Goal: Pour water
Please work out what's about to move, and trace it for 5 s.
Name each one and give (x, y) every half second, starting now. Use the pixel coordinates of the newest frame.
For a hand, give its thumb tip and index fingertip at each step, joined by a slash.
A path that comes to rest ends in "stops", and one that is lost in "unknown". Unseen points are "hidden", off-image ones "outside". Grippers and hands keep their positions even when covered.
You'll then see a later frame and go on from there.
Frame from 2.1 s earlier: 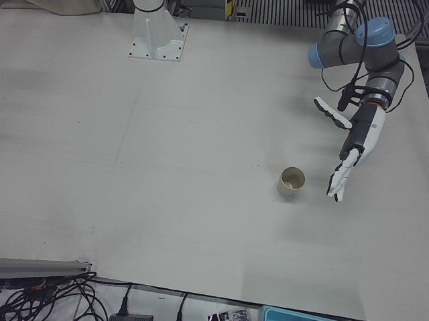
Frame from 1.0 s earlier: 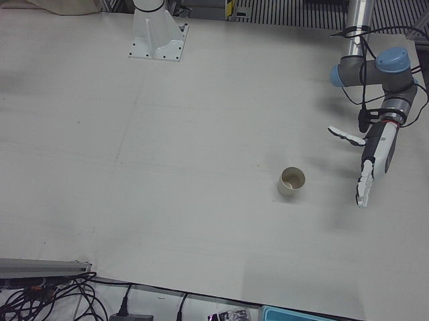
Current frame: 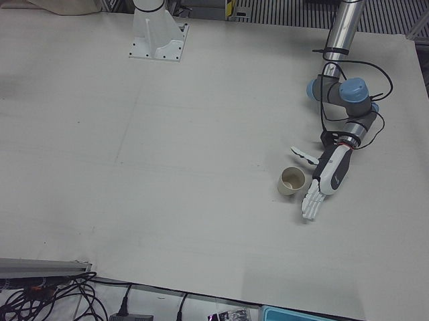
beige cup: (291, 181) (289, 181) (286, 181) (288, 178) (284, 174) (266, 168) (248, 161) (217, 145) (189, 130) (199, 135) (208, 140)
right robot hand: (292, 148)/(303, 210) (286, 151)/(294, 213) (280, 154)/(284, 215) (280, 154)/(280, 199) (277, 154)/(272, 185) (262, 152)/(254, 179) (247, 151)/(236, 173) (218, 135)/(206, 157) (190, 121)/(180, 142) (199, 125)/(189, 146) (207, 129)/(199, 151)

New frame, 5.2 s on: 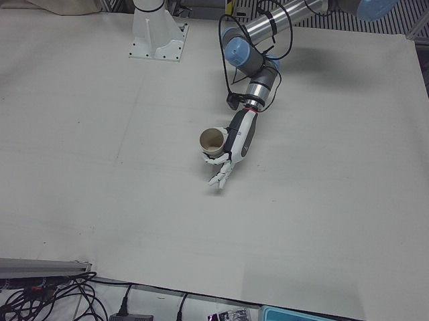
beige cup: (212, 142) (214, 143) (216, 144) (217, 144) (217, 144) (217, 144) (217, 144) (216, 144) (216, 144) (210, 142) (175, 137)
right robot hand: (211, 130)/(203, 154) (213, 131)/(205, 155) (215, 132)/(207, 156) (216, 132)/(207, 156) (216, 132)/(207, 156) (215, 132)/(207, 156) (215, 132)/(206, 156) (215, 132)/(206, 156) (214, 131)/(206, 155) (209, 130)/(200, 154) (174, 126)/(166, 148)

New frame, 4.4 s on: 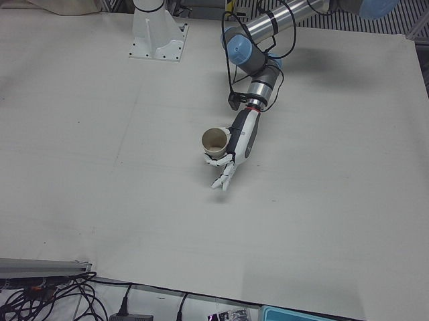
beige cup: (215, 143) (180, 138) (152, 134) (128, 131) (104, 127) (73, 115) (58, 113) (65, 127) (72, 138) (76, 143) (79, 149)
cup with brown interior: hidden hidden hidden hidden hidden hidden hidden hidden (9, 124) (19, 121) (30, 118)
right robot hand: (214, 131)/(205, 154) (179, 126)/(172, 149) (151, 123)/(144, 145) (128, 121)/(122, 143) (105, 118)/(98, 139) (75, 109)/(66, 128) (60, 109)/(51, 127) (67, 120)/(59, 140) (72, 129)/(66, 151) (77, 135)/(70, 157) (81, 141)/(74, 164)
left robot hand: outside outside outside outside outside outside outside outside (12, 106)/(20, 126) (22, 104)/(32, 122) (32, 102)/(43, 118)

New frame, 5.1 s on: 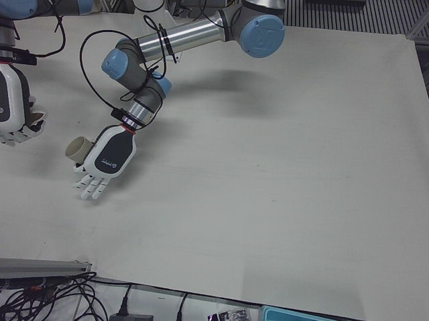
beige cup: (80, 150) (73, 139) (66, 127) (88, 123) (123, 129) (156, 140) (183, 153) (210, 164) (238, 174) (261, 182) (271, 187)
right robot hand: (82, 142)/(75, 165) (75, 128)/(67, 153) (69, 114)/(58, 142) (90, 108)/(78, 139) (123, 114)/(111, 144) (154, 126)/(142, 151) (179, 138)/(169, 163) (203, 151)/(196, 173) (226, 164)/(223, 183) (246, 175)/(245, 192) (255, 181)/(256, 197)

